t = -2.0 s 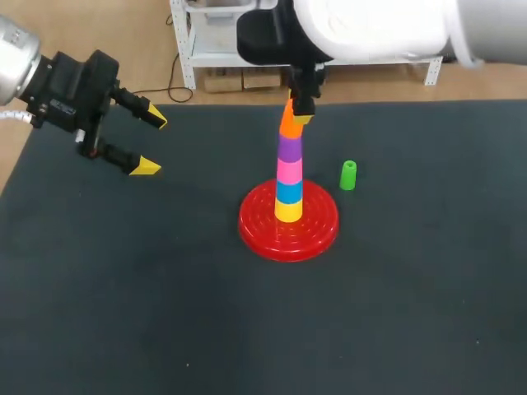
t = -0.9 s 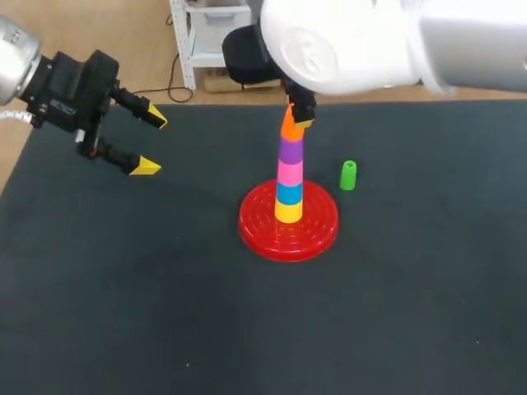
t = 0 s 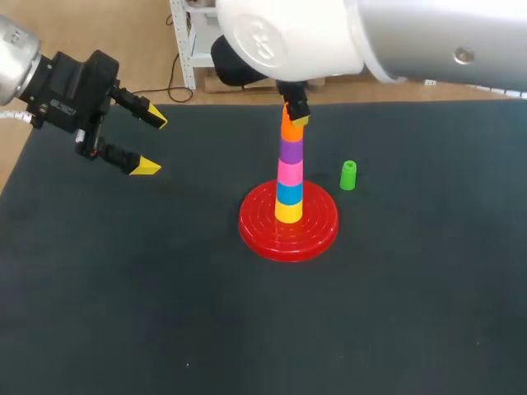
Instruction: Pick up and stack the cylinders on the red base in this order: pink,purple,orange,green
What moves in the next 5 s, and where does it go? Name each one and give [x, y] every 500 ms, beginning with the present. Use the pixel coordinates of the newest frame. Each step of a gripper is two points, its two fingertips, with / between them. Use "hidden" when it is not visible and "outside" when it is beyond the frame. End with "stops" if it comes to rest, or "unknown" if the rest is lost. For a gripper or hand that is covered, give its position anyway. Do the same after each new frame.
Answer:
green cylinder: [348, 175] [348, 175] [348, 175] [348, 175] [348, 175] [348, 175] [348, 175] [348, 175] [351, 171] [351, 138] [349, 68]
robot's right gripper: [300, 122]/[294, 108] [296, 125]/[289, 103] [309, 96]/[307, 53] [345, 122]/[361, 88] [347, 161]/[371, 132] [347, 178]/[372, 150] [341, 178]/[366, 151] [343, 177]/[364, 155] [352, 174]/[360, 166] [354, 140]/[359, 130] [354, 67]/[356, 54]

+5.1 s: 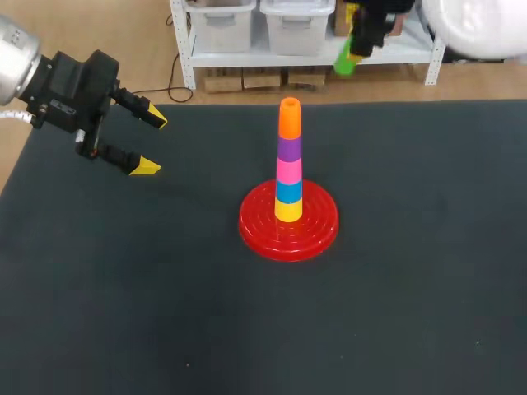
green cylinder: [349, 54] [332, 59] [309, 78] [301, 81] [295, 84] [293, 86] [292, 87] [292, 90] stops
robot's right gripper: [353, 55]/[354, 41] [339, 61]/[335, 45] [313, 78]/[308, 64] [304, 76]/[298, 64] [299, 85]/[293, 74] [298, 86]/[293, 75] [296, 86]/[290, 75] [297, 90]/[291, 80] [297, 94]/[291, 83] [294, 95]/[286, 80] [306, 93]/[292, 54]

